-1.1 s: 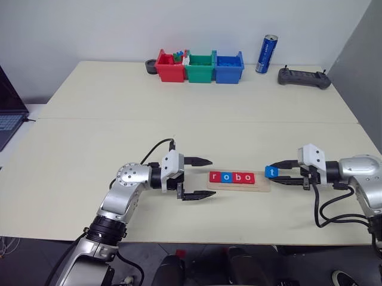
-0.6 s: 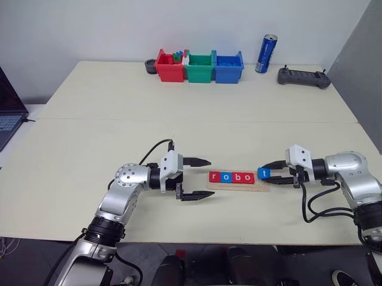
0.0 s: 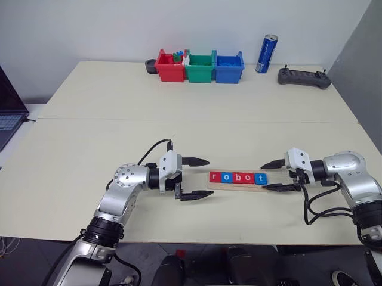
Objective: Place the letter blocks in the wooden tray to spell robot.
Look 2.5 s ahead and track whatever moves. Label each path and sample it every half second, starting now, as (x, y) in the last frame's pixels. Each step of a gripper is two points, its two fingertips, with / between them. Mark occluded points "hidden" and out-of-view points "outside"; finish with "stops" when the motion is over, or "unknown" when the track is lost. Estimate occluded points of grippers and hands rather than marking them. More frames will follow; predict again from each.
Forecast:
left gripper: (210, 163)/(214, 192) (210, 164)/(214, 192) (210, 165)/(214, 194) (210, 166)/(214, 195) (202, 169)/(206, 198) (195, 173)/(199, 201)
right gripper: (260, 168)/(262, 187) (271, 158)/(270, 182) (266, 173)/(266, 175) (255, 177)/(255, 179) (271, 176)/(266, 191) (284, 179)/(275, 203)

